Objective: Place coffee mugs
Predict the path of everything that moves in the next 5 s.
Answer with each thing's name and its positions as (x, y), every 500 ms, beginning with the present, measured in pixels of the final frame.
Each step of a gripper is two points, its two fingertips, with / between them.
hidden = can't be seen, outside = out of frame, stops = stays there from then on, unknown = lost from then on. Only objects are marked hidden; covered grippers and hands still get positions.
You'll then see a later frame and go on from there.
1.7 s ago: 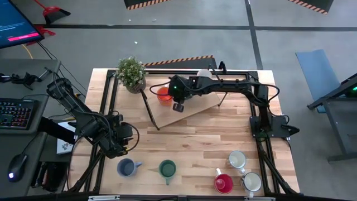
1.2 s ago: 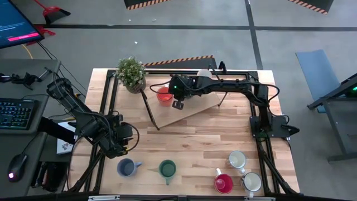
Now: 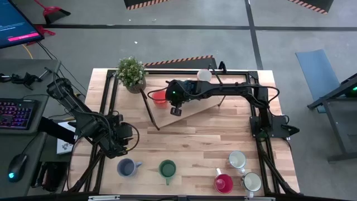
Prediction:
robot's right gripper: (170, 101)/(171, 99) (170, 98)/(171, 96) (168, 98)/(168, 96) (168, 101)/(169, 99) (166, 101)/(166, 99) (164, 102)/(164, 100) (178, 104)/(178, 102) (181, 99)/(182, 97) (180, 100)/(180, 98) (181, 108)/(182, 106) (191, 104)/(192, 102)

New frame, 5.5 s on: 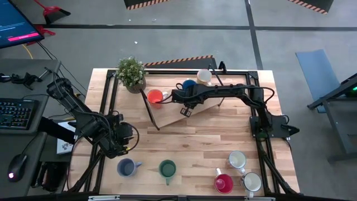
white patterned mug: (237, 161) (237, 161) (237, 161) (237, 161) (237, 161) (237, 161) (237, 161) (237, 161) (237, 161) (236, 160) (228, 145)
robot's right gripper: (190, 102)/(191, 100) (188, 101)/(189, 99) (188, 101)/(189, 99) (188, 99)/(189, 97) (187, 106)/(188, 104) (209, 121)/(210, 118) (237, 146)/(238, 144) (245, 153)/(245, 150) (241, 153)/(241, 151) (238, 154)/(238, 152) (228, 134)/(228, 134)

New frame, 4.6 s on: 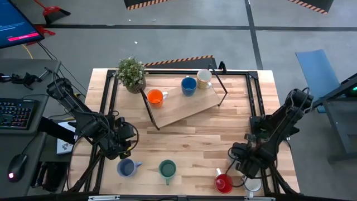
white patterned mug: (235, 159) (225, 139) (214, 109) (209, 101) (209, 98) stops
robot's right gripper: (237, 152)/(237, 151) (226, 127)/(226, 127) (216, 102)/(216, 102) (211, 94)/(211, 94) (211, 94)/(211, 94) (212, 93)/(212, 92) (211, 90)/(213, 87) (227, 118)/(228, 115) (248, 159)/(249, 155) (255, 175)/(255, 171) (252, 176)/(252, 172)

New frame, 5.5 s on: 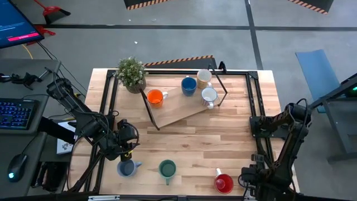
blue and white striped mug: (251, 183) (251, 174) (241, 147) (216, 116) (192, 95) (188, 100) (191, 103) stops
robot's right gripper: (249, 176)/(249, 172) (249, 170)/(250, 170) (245, 143)/(245, 143) (220, 104)/(220, 104) (198, 87)/(198, 87) (192, 91)/(192, 91) (193, 98)/(193, 98) (193, 98)/(193, 98) (193, 98)/(193, 98) (193, 98)/(194, 97) (194, 98)/(195, 95)

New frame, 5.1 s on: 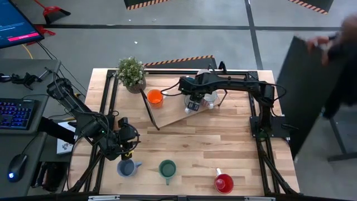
robot's left gripper: (140, 136)/(140, 142) (140, 136)/(140, 142) (139, 137)/(140, 143) (139, 137)/(140, 143) (140, 138)/(140, 143) (148, 136)/(149, 142) (148, 135)/(149, 140) (148, 135)/(149, 140) (148, 135)/(149, 140) (148, 135)/(149, 140) (152, 134)/(153, 139)
robot's right gripper: (194, 97)/(195, 95) (195, 94)/(196, 91) (204, 102)/(205, 99) (214, 113)/(215, 110) (222, 141)/(224, 137) (226, 166)/(227, 163) (227, 173)/(228, 170) (228, 176)/(230, 173) (227, 177)/(229, 174) (222, 168)/(223, 165) (218, 146)/(220, 143)

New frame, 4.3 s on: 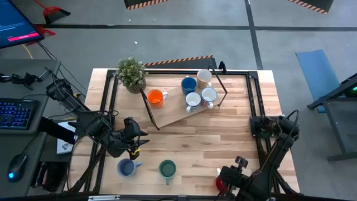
red mug: (224, 183) (224, 183) (224, 183) (224, 183) (224, 183) (224, 183) (224, 183) (223, 180) (217, 170) (208, 153) (183, 114)
robot's left gripper: (148, 135)/(149, 140) (150, 135)/(151, 140) (155, 136)/(156, 142) (155, 138)/(156, 144) (155, 139)/(156, 144) (154, 141)/(155, 146) (154, 141)/(155, 146) (154, 141)/(155, 146) (154, 141)/(155, 146) (154, 141)/(155, 146) (146, 151)/(146, 156)
robot's right gripper: (223, 174)/(225, 171) (220, 155)/(222, 152) (218, 140)/(220, 138) (227, 169)/(228, 166) (227, 169)/(228, 166) (231, 174)/(234, 169) (227, 179)/(230, 173) (224, 182)/(227, 176) (224, 178)/(224, 177) (216, 146)/(216, 146) (189, 108)/(189, 108)

